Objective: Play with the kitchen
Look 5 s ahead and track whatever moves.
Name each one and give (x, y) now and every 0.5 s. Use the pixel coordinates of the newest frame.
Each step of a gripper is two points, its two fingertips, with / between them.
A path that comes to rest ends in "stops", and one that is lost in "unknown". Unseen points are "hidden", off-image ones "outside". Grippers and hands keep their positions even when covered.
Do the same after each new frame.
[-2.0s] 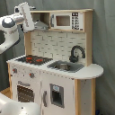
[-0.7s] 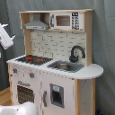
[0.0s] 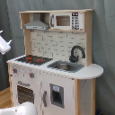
gripper: (3, 32)/(10, 40) (1, 37)/(9, 43) (1, 42)/(8, 47) (1, 45)/(9, 50) (1, 49)/(9, 54) (0, 54)/(9, 58) (0, 60)/(10, 63) (4, 64)/(13, 68) (5, 67)/(14, 72) (6, 66)/(15, 72) (9, 65)/(16, 72)

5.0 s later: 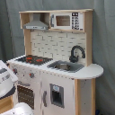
gripper: (9, 65)/(16, 72) (12, 65)/(18, 73) (12, 65)/(17, 74) (11, 66)/(15, 75) (11, 68)/(15, 78) (14, 71)/(16, 81) (18, 75)/(20, 85) (24, 80)/(25, 89) (27, 80)/(27, 89) (27, 82)/(27, 87) (25, 85)/(25, 85)

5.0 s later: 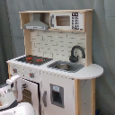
white oven door with window and gray handle: (25, 98) (22, 98) (19, 98) (17, 98) stops
gripper: (25, 85)/(25, 85) (20, 86)/(20, 86) (17, 87)/(17, 87) (13, 86)/(13, 86) (11, 81)/(12, 90) (9, 79)/(11, 88) (5, 75)/(7, 84) (3, 69)/(6, 79) (2, 65)/(6, 75) (4, 62)/(8, 72) (5, 59)/(9, 69)

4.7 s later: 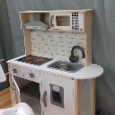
gripper: (4, 61)/(8, 70) (6, 59)/(10, 68) (10, 56)/(14, 66) (14, 56)/(18, 65) (17, 56)/(19, 65) (17, 58)/(19, 66) (18, 59)/(19, 67) (20, 61)/(20, 69) (21, 66)/(21, 73) (23, 72)/(22, 79) (24, 78)/(23, 84)

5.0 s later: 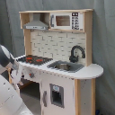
gripper: (24, 78)/(23, 84) (24, 81)/(23, 86) (23, 84)/(23, 84) (25, 84)/(25, 84) (26, 87)/(26, 87) (27, 89)/(27, 89) (25, 92)/(25, 92) (24, 95)/(24, 95) (21, 96)/(21, 96) (18, 94)/(18, 94) (14, 94)/(14, 94)

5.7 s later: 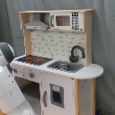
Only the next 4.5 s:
gripper: (15, 87)/(15, 87) (16, 85)/(16, 88) (16, 82)/(16, 88) (18, 78)/(18, 84) (19, 73)/(20, 79) (19, 69)/(20, 75) (19, 64)/(20, 70) (17, 61)/(19, 67) (17, 59)/(20, 64) (20, 57)/(23, 61)

